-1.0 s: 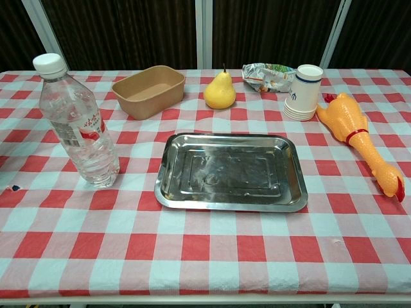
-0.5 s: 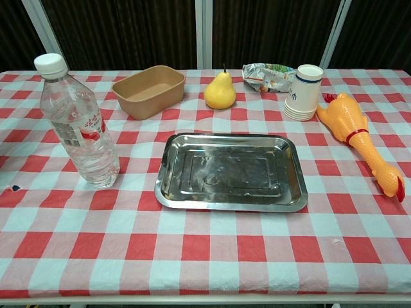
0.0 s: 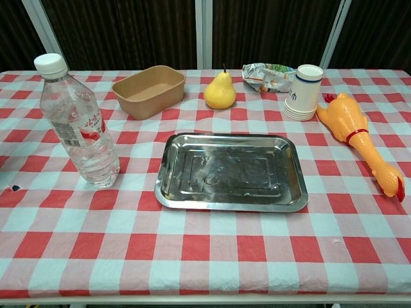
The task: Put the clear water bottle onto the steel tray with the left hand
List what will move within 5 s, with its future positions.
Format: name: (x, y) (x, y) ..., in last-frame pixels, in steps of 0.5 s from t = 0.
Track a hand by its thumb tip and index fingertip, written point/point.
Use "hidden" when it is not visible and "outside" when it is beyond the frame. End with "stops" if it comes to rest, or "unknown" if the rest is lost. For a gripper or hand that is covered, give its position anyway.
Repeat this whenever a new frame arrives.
clear water bottle: (80, 126) (80, 126) (80, 126) (81, 121) (96, 75) (124, 14) (124, 44) (133, 34) (128, 28) (152, 44) (146, 37)
left robot hand: outside (38, 138)/(50, 80) (72, 141)/(89, 86) (87, 131)/(99, 97) (109, 73)/(109, 51) (135, 6)/(133, 2) (139, 35)/(133, 11) (147, 19)/(141, 2) (144, 15)/(138, 0) (168, 32)/(163, 3) (160, 22)/(155, 0)

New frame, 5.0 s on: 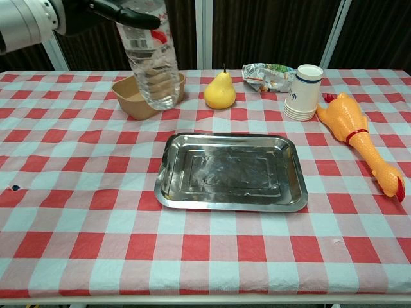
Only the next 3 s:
clear water bottle: (146, 37) (199, 74) (205, 106) (205, 116) (208, 118) stops
left robot hand: (160, 22)/(155, 0) (216, 64)/(211, 36) (223, 107)/(222, 73) (223, 120)/(228, 83) (220, 108)/(234, 47) outside outside

